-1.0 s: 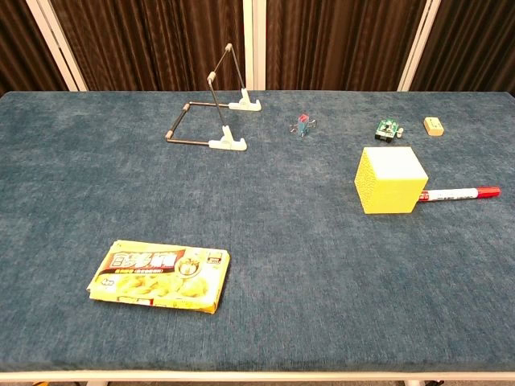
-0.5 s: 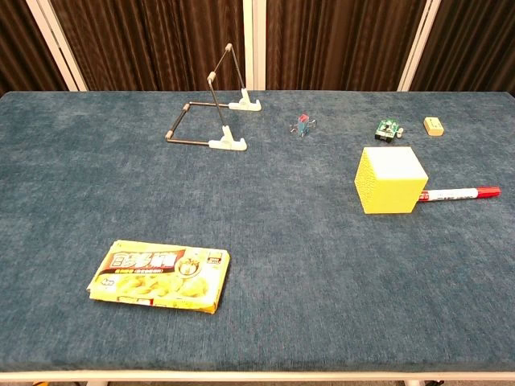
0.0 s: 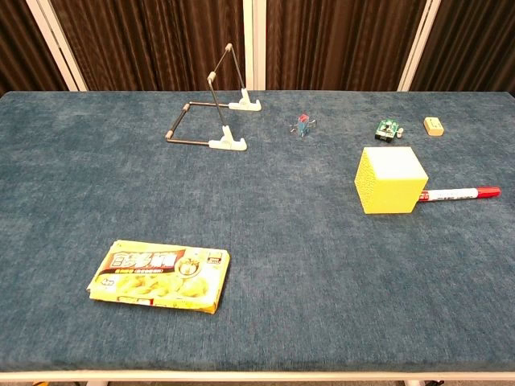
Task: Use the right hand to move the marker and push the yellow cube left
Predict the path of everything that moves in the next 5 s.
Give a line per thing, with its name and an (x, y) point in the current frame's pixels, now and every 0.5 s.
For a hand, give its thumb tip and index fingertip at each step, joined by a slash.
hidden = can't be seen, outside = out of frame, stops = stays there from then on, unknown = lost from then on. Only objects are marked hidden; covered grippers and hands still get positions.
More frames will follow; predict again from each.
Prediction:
yellow cube: (390, 179) (390, 179) (390, 179) (390, 179) (387, 179) (372, 180) (316, 187) (293, 196) (267, 200) (216, 199) (186, 195)
white marker with red cap: (459, 194) (459, 194) (459, 194) (459, 193) (457, 190) (435, 180) (383, 177) (369, 182) (342, 195) (293, 199) (280, 190)
silver and black robot hand: outside (492, 201)/(474, 166) (472, 203)/(468, 182) (466, 203)/(464, 187) (467, 199)/(468, 190) (447, 189)/(449, 180) (391, 186)/(393, 178) (379, 190)/(380, 181) (353, 203)/(355, 193) (304, 207)/(305, 197) (290, 198)/(290, 188)

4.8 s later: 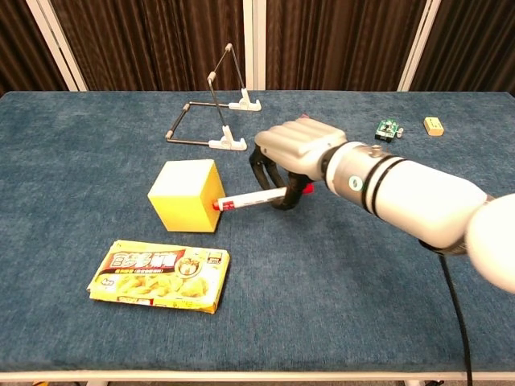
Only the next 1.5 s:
white marker with red cap: (264, 196) (303, 181) (352, 192) (349, 185)
silver and black robot hand: (274, 204)/(274, 194) (314, 188)/(315, 179) (383, 206)/(372, 180) outside

